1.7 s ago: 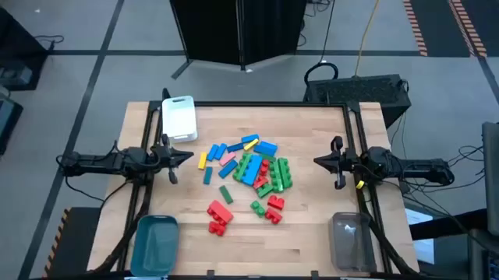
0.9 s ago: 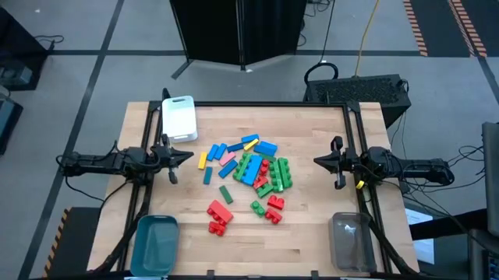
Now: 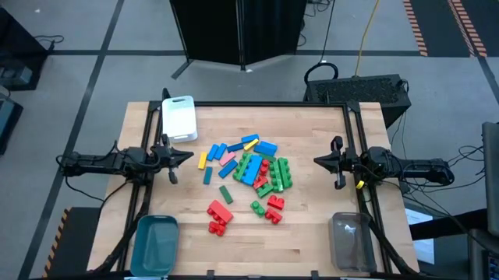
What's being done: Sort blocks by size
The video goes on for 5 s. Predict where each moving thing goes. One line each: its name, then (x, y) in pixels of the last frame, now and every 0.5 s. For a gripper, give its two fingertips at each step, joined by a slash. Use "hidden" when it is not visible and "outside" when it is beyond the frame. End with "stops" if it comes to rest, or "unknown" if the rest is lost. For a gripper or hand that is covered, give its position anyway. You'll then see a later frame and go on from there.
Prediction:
robot's left gripper: (194, 154)/(194, 154) (194, 154)/(194, 154) (196, 155)/(196, 155) (200, 152)/(201, 156) (203, 151)/(205, 155) (204, 145)/(207, 149) (208, 151)/(211, 155) (210, 149)/(217, 157) (206, 149)/(213, 157) (207, 151)/(213, 157) (210, 153)/(213, 156)
robot's right gripper: (314, 160)/(314, 160) (318, 156)/(318, 156) (314, 146)/(314, 146) (307, 145)/(308, 141) (299, 153)/(302, 146) (292, 163)/(295, 156) (274, 161)/(277, 153) (270, 159)/(273, 151) (268, 148)/(271, 139) (268, 147)/(271, 138) (268, 137)/(272, 129)

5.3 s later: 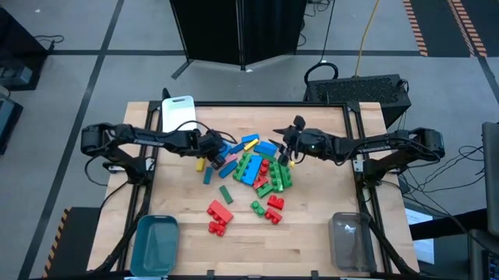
small blue block: (220, 150) (212, 134) (195, 115) hidden hidden hidden hidden (181, 133) stops
robot's left gripper: (215, 149)/(218, 152) (209, 131)/(212, 134) (187, 119)/(191, 121) (176, 123)/(180, 125) (175, 122)/(181, 124) (177, 123)/(184, 125) (184, 135)/(190, 138) (192, 155)/(199, 157) (197, 162)/(203, 164) (197, 160)/(204, 162) (198, 165)/(205, 167)
robot's right gripper: (269, 140)/(273, 131) (271, 147)/(274, 139) (274, 154)/(277, 146) (273, 154)/(277, 146) (273, 154)/(277, 146) (273, 154)/(277, 146) (273, 154)/(277, 146) (273, 155)/(276, 147) (273, 156)/(276, 148) (273, 158)/(277, 150) (273, 161)/(276, 153)

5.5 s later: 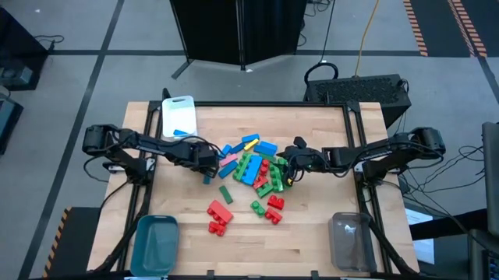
robot's left gripper: (200, 165)/(205, 168) (201, 159)/(204, 161) (191, 141)/(195, 142) (182, 126)/(185, 127) (180, 115)/(184, 116) (182, 122)/(186, 123) (180, 123)/(186, 125) (187, 125)/(193, 127) (199, 148)/(205, 151) (203, 168)/(209, 172) (206, 171)/(211, 175)

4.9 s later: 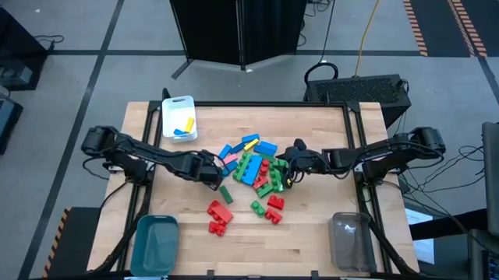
robot's left gripper: (204, 170)/(210, 174) (201, 171)/(209, 177) (203, 173)/(212, 180) (206, 174)/(209, 177) (205, 170)/(209, 172) (198, 154)/(202, 156) (194, 136)/(197, 138) (180, 122)/(184, 124) (173, 115)/(177, 116) (180, 115)/(184, 116) (180, 117)/(187, 119)

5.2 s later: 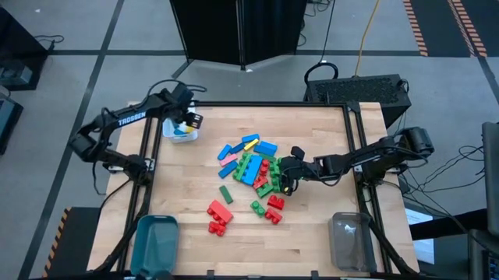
small blue block: (224, 152) (224, 152) (223, 152) (222, 153) (221, 153) (220, 154) hidden hidden hidden (182, 121) hidden
robot's left gripper: (186, 118)/(193, 121) (206, 128)/(212, 133) (219, 137)/(224, 142) (222, 145)/(227, 151) (222, 150)/(227, 155) (223, 151)/(225, 153) (216, 139)/(218, 141) (200, 115)/(203, 117) (186, 110)/(190, 112) (180, 112)/(188, 114) (198, 122)/(204, 127)

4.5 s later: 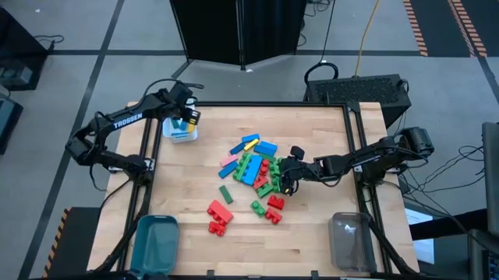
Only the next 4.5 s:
small dark blue block: (237, 148) (237, 148) (237, 148) (237, 148) (237, 148) (237, 148) (236, 147) (232, 143) (211, 124) hidden
robot's left gripper: (180, 112)/(188, 114) (198, 122)/(204, 127) (226, 129)/(230, 135) (235, 138)/(238, 145) (236, 143)/(239, 149) (231, 143)/(234, 150) (232, 145)/(234, 149) (228, 143)/(230, 146) (208, 125)/(210, 128) (183, 117)/(187, 118)

